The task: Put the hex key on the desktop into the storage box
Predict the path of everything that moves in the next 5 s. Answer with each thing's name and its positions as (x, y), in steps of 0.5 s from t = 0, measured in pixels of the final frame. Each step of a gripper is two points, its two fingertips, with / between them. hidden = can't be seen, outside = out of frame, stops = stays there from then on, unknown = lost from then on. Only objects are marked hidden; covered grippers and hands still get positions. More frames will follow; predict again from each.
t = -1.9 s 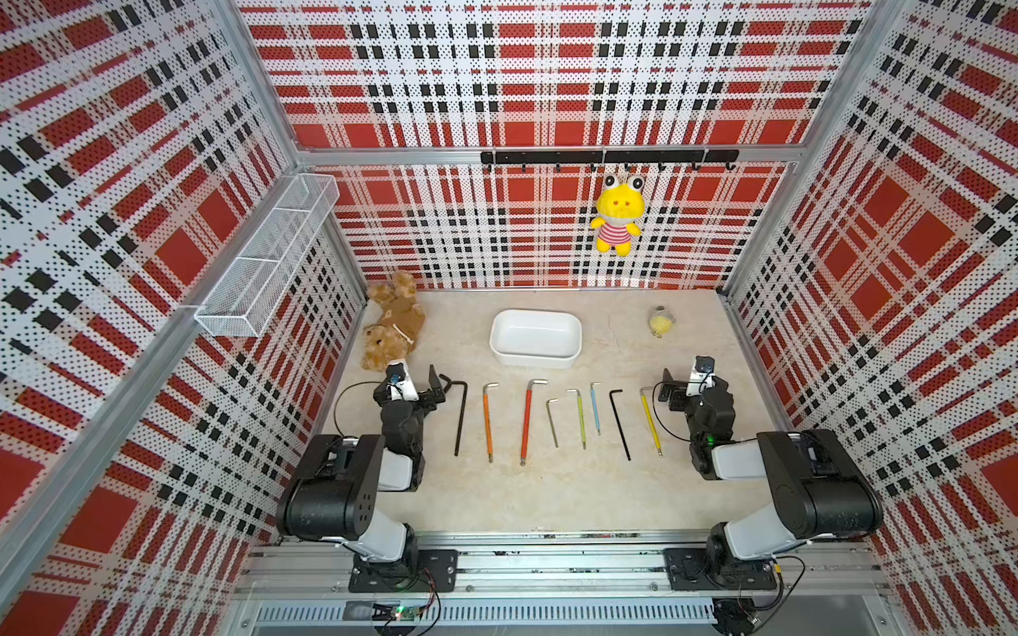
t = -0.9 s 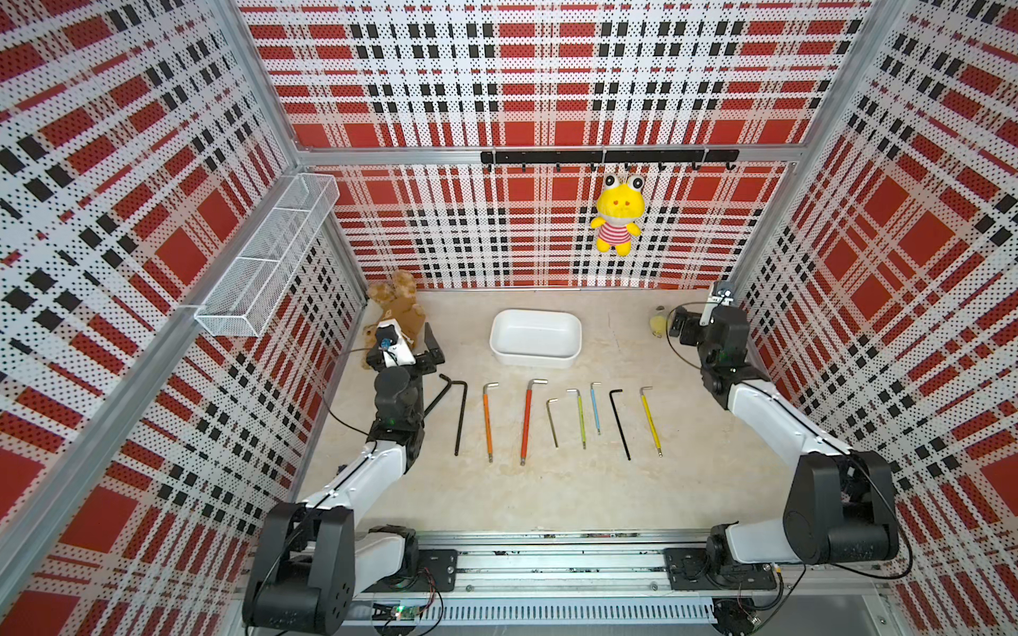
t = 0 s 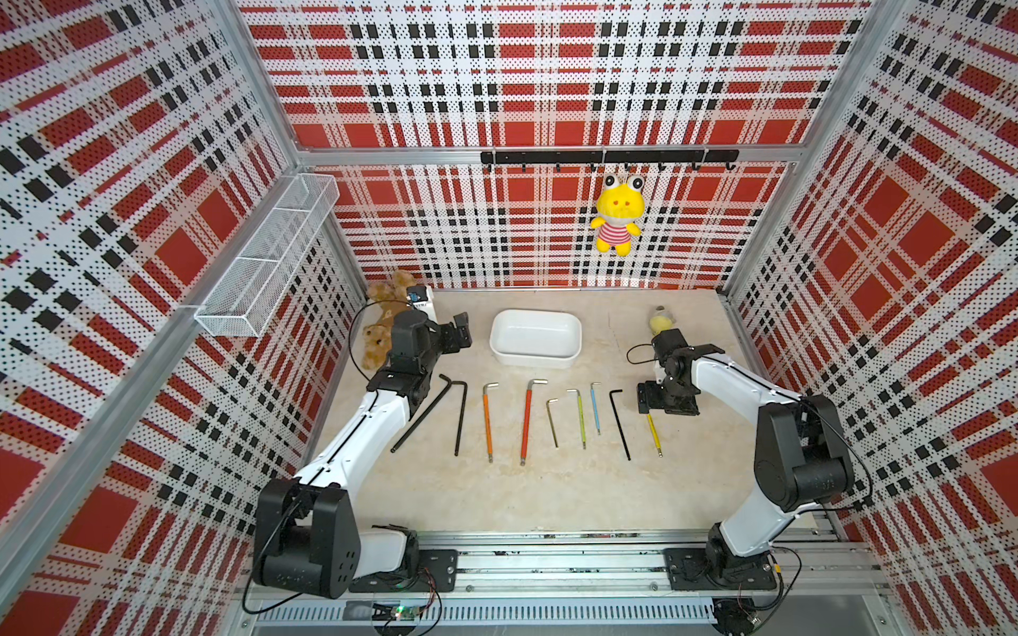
yellow hex key: (651, 418) (651, 418) (649, 420) (637, 372) (569, 323) (540, 330) (536, 346) stops
robot's left gripper: (428, 321)/(467, 316) (429, 329)/(467, 323) (426, 330)/(464, 324) (420, 328)/(458, 321) stops
robot's right gripper: (642, 410)/(676, 412) (642, 417)/(660, 418) (645, 418)/(650, 418) (635, 377)/(640, 376) (562, 322)/(564, 319) (535, 330)/(537, 326) (532, 346)/(540, 332) (533, 329)/(549, 311) (589, 332)/(615, 323) (614, 393)/(640, 390) (608, 411)/(629, 409)

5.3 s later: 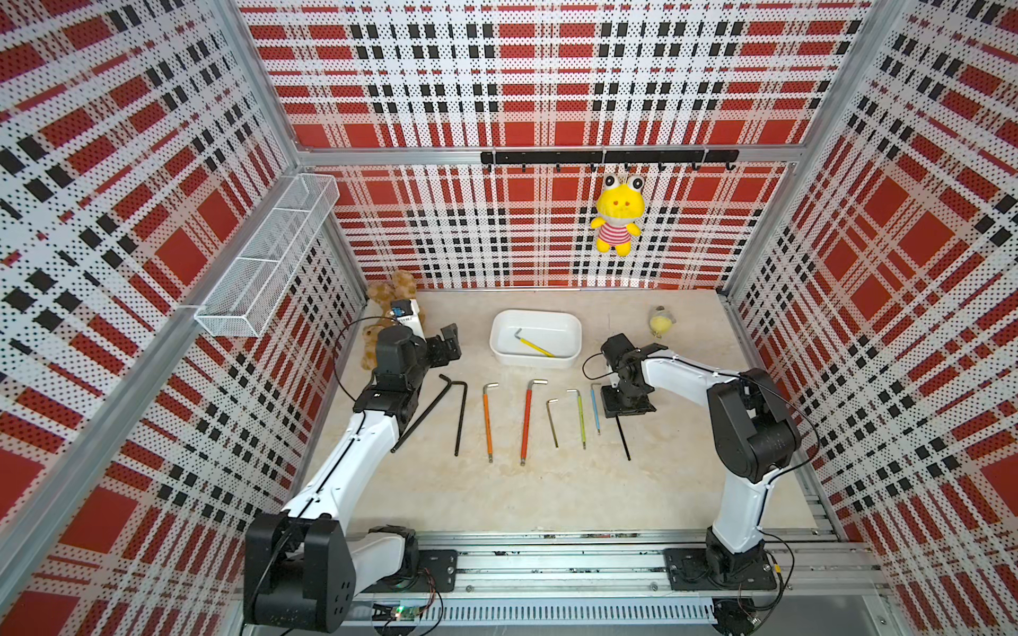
black hex key: (619, 421) (619, 421) (615, 400) (586, 346) (547, 333) (534, 334) (534, 329) (537, 335) (537, 347) stops
robot's right gripper: (607, 415)/(626, 413) (616, 415)/(618, 415) (613, 396)/(615, 396) (580, 328)/(582, 326) (528, 338)/(529, 336) (524, 319)/(525, 317) (522, 312)/(523, 310) (535, 332)/(536, 330) (532, 352)/(544, 336) (544, 333)/(563, 317) (606, 362)/(631, 356)

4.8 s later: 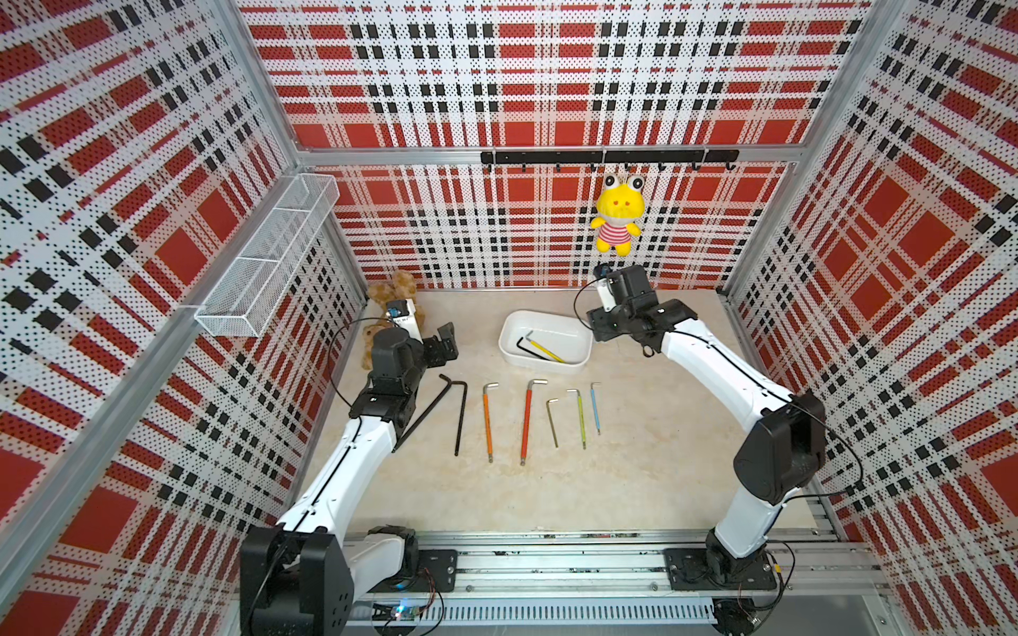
blue hex key: (595, 407) (595, 407) (595, 407) (595, 407) (602, 403) (631, 383) (586, 334) (558, 335) stops
robot's right gripper: (591, 322)/(617, 312) (600, 393)/(622, 390) (587, 407)/(606, 404) (586, 412)/(603, 408) (594, 411)/(596, 411) (631, 390)/(633, 389) (577, 317)/(578, 315) (550, 336)/(551, 334) (546, 347)/(549, 343) (547, 344)/(555, 335) (583, 346)/(603, 337)

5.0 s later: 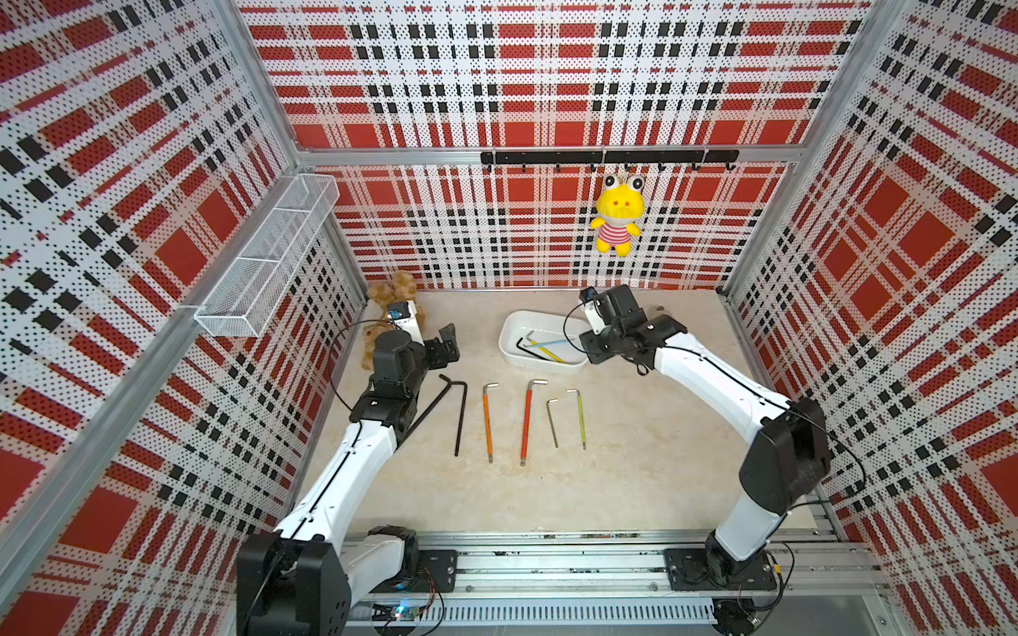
green hex key: (579, 417) (579, 417) (579, 417) (579, 416) (575, 414) (542, 359) (544, 341) stops
robot's right gripper: (583, 346)/(602, 337) (583, 399)/(603, 392) (573, 417)/(591, 413) (576, 417)/(578, 417) (578, 416)/(580, 415) (535, 353)/(537, 352) (539, 331)/(540, 329) (543, 338)/(545, 337) (540, 341)/(553, 328) (549, 346)/(569, 332) (542, 409)/(562, 400)

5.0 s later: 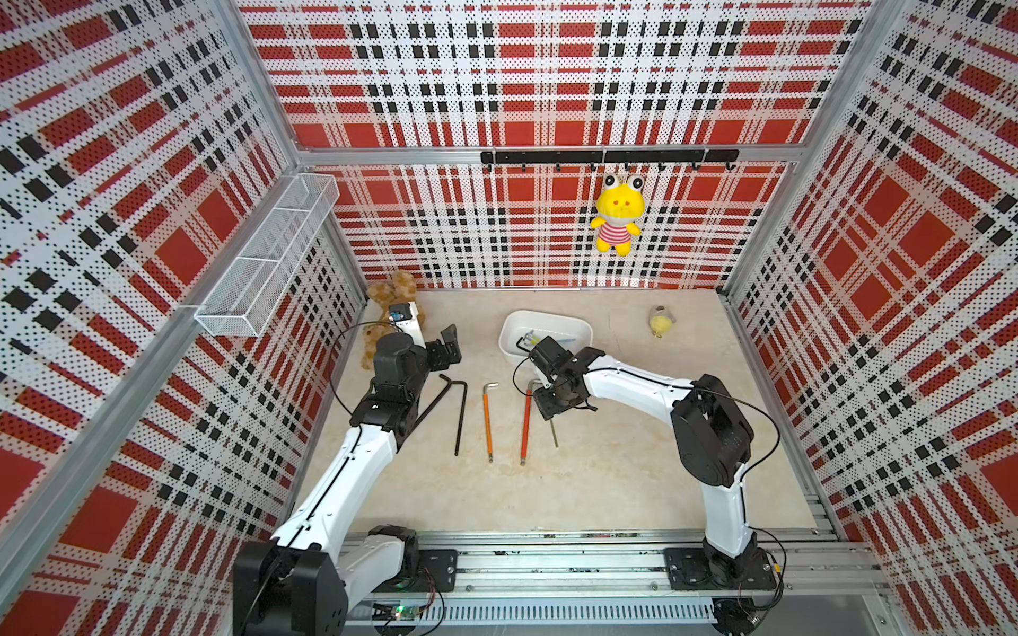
small bronze hex key: (552, 420) (552, 420) (550, 417) (547, 412) (544, 407) (542, 404) (542, 404) (542, 404) (543, 405) (551, 407) (571, 405)
robot's right gripper: (542, 410)/(562, 401) (545, 421)/(560, 415) (549, 426)/(554, 424) (552, 423)/(554, 422) (551, 375)/(552, 374) (538, 345)/(550, 334) (542, 402)/(558, 394) (535, 403)/(552, 397) (539, 412)/(552, 406) (546, 416)/(547, 415) (569, 398)/(571, 397)

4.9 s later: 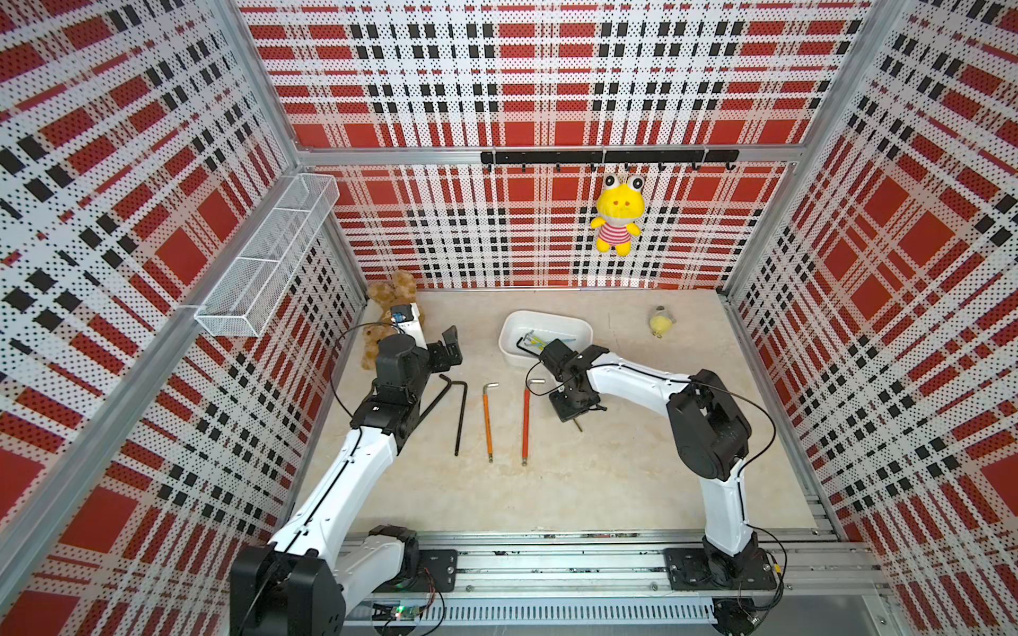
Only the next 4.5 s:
small bronze hex key: (569, 407) (574, 397) (574, 397) (574, 397) (574, 398) (571, 399) (569, 400) (567, 389) (562, 360) (556, 330)
robot's right gripper: (569, 412)/(571, 411) (552, 354)/(553, 353) (564, 392)/(582, 380) (564, 403)/(582, 395) (561, 397)/(578, 390) (562, 401)/(575, 396) (567, 403)/(569, 402) (568, 405)/(570, 405) (569, 397)/(571, 396) (550, 310)/(551, 309)

